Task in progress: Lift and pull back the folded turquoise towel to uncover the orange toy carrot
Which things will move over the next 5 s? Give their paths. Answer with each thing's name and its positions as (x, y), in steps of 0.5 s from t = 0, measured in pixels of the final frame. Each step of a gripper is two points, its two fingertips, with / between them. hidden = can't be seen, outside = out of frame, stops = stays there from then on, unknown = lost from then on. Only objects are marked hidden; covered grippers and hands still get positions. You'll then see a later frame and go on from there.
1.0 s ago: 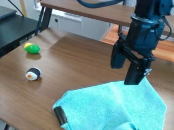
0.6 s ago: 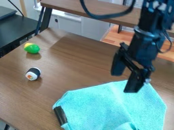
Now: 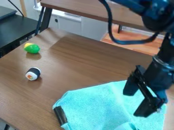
turquoise towel: (114, 110) (114, 110) (114, 110) (114, 110) (114, 110) (113, 110) (110, 106) (107, 102) (102, 94) (99, 86) (98, 83)
orange toy carrot: hidden hidden hidden hidden hidden hidden hidden hidden (103, 99) (98, 93) (97, 91)
black robot gripper: (128, 94)/(139, 115) (134, 107)/(143, 129) (139, 119)/(148, 129) (137, 125)/(146, 129) (133, 129)/(139, 129) (128, 129)/(133, 129) (117, 110)/(123, 113) (102, 88)/(108, 89) (91, 63)/(95, 64) (83, 47)/(86, 48) (79, 40)/(82, 41)

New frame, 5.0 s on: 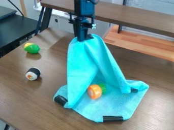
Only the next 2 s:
turquoise towel: (98, 83) (97, 81) (96, 81) (95, 78) (88, 72)
orange toy carrot: (97, 91) (96, 91) (96, 91) (96, 91) (92, 88)
black robot gripper: (79, 40)/(82, 41) (73, 37)/(76, 38) (71, 37)/(74, 37) (70, 32)/(73, 32) (70, 26)/(73, 26)

